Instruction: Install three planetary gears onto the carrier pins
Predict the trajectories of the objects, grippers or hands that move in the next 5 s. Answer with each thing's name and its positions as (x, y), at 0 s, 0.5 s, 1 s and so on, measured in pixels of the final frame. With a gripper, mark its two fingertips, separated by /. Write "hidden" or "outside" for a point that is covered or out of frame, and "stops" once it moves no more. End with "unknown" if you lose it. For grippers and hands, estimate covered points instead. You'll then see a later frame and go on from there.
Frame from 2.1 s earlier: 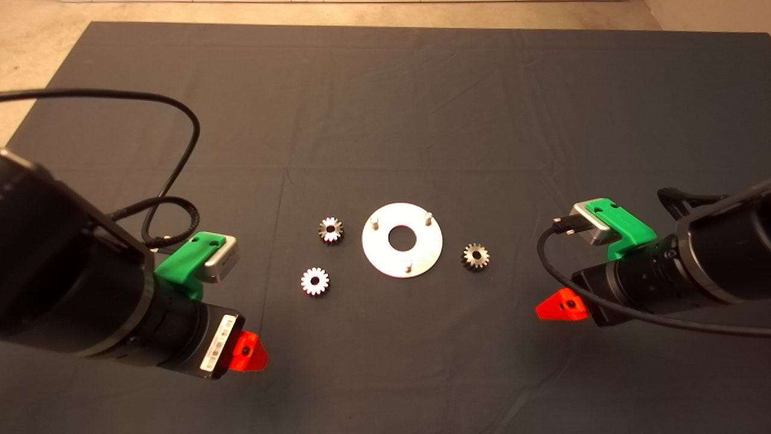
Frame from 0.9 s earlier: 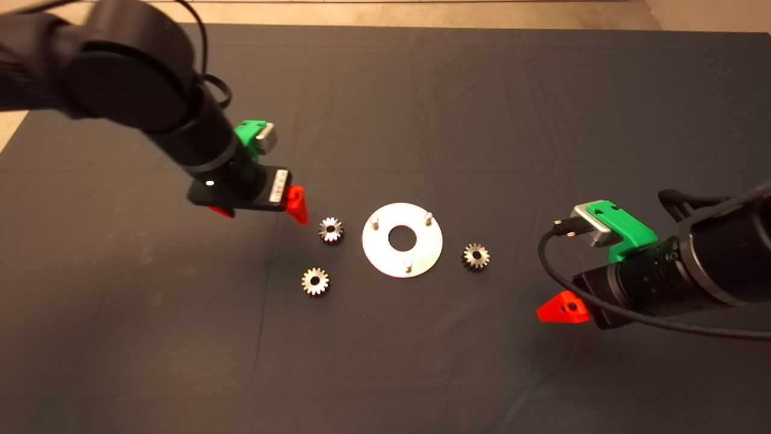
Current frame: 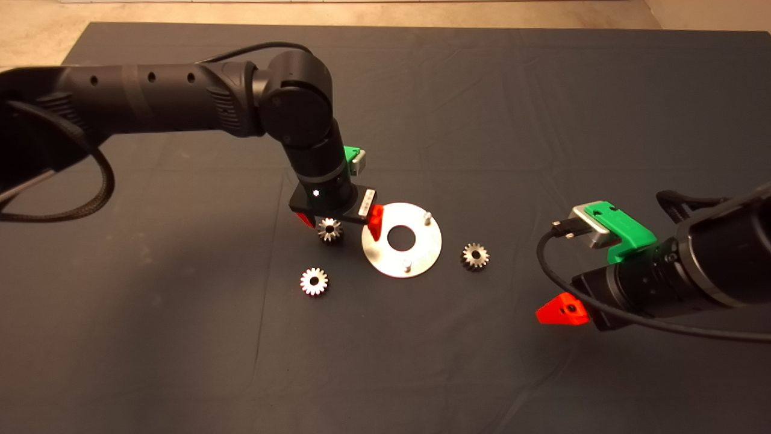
robot's left gripper: (319, 229)/(373, 237) (321, 220)/(372, 225) (315, 218)/(366, 222) (314, 228)/(364, 233) (315, 228)/(362, 233) (315, 228)/(355, 232) (318, 232)/(353, 236) (321, 235)/(353, 238) (323, 234)/(349, 238) stops

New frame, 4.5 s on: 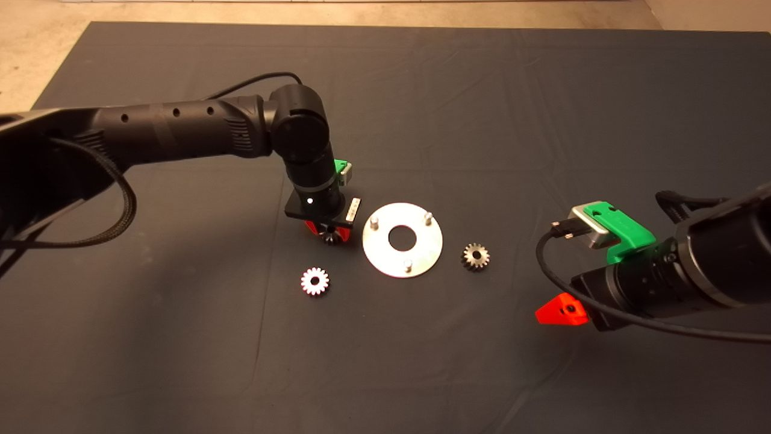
small steel gear: (331, 230) (331, 230) (331, 230) (331, 230) (331, 230) (334, 215) (342, 211) (348, 210) (353, 206) (357, 203) (362, 204)
robot's left gripper: (325, 235)/(346, 238) (325, 235)/(343, 238) (325, 235)/(342, 238) (326, 236)/(343, 238) (327, 236)/(344, 238) (329, 212)/(347, 213) (332, 213)/(350, 213) (344, 216)/(362, 217) (356, 208)/(374, 209) stops

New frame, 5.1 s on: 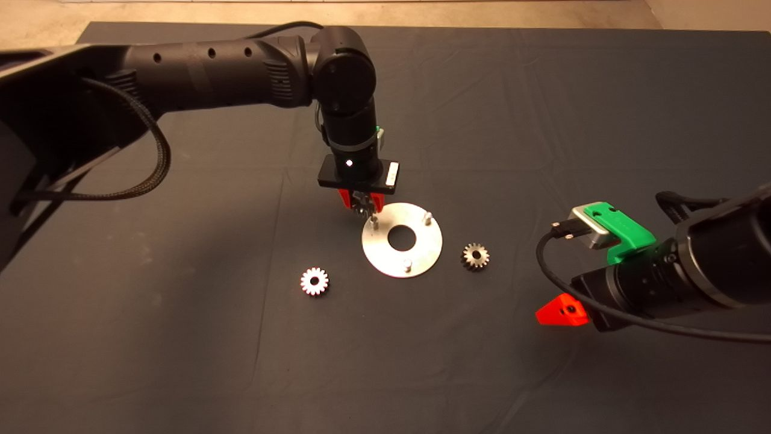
small steel gear: (364, 205) (366, 206) (368, 208) (368, 210) (371, 212) (372, 214) (373, 216) stops
robot's left gripper: (359, 208)/(377, 210) (361, 211)/(379, 213) (363, 213)/(381, 215) (362, 215)/(380, 217) (364, 217)/(382, 219) stops

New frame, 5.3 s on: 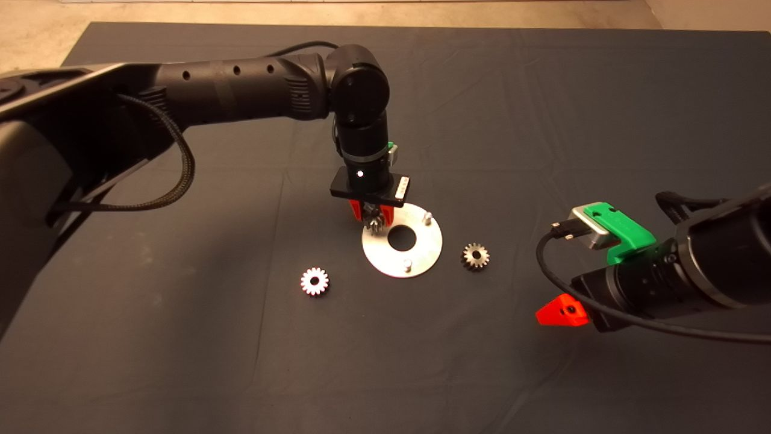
robot's left gripper: (369, 220)/(386, 223) (369, 220)/(386, 223) (366, 218)/(383, 220) (366, 217)/(383, 219) (367, 219)/(384, 222) (367, 219)/(384, 222) (366, 219)/(385, 222) (363, 218)/(388, 222) (353, 218)/(384, 222) (303, 234)/(342, 233) (300, 244)/(341, 239)

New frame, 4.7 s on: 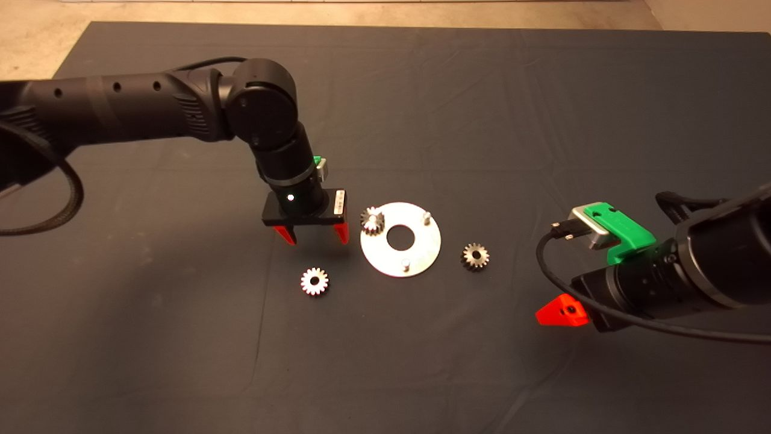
robot's left gripper: (300, 243)/(341, 240) (292, 245)/(333, 238) (288, 258)/(331, 249) (291, 268)/(335, 258) (291, 281)/(335, 271) (291, 283)/(333, 274) (299, 291)/(339, 282) (305, 290)/(343, 281) (307, 289)/(342, 281) stops

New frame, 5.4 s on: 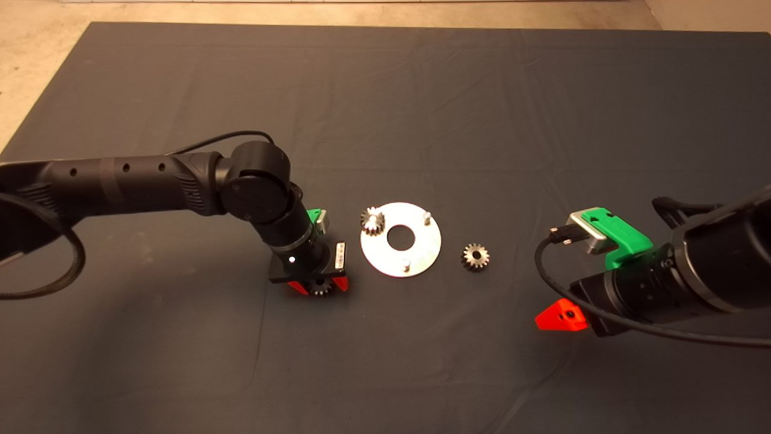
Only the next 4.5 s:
small steel gear: (320, 282) (319, 283) (319, 283) (318, 285) (316, 295) (329, 292) (353, 287) (370, 279) (382, 268) (398, 247)
robot's left gripper: (313, 292)/(342, 288) (313, 293)/(337, 290) (314, 293)/(335, 290) (314, 293)/(333, 291) (310, 305)/(328, 304) (315, 291)/(334, 292) (356, 299)/(375, 302) (371, 282)/(389, 286) (374, 279)/(391, 284) (394, 248)/(411, 253)
robot's right gripper: (545, 322)/(607, 304) (545, 322)/(607, 304) (545, 322)/(607, 304) (545, 322)/(607, 304) (545, 322)/(607, 304) (545, 322)/(607, 304) (547, 321)/(610, 304) (557, 316)/(621, 303) stops

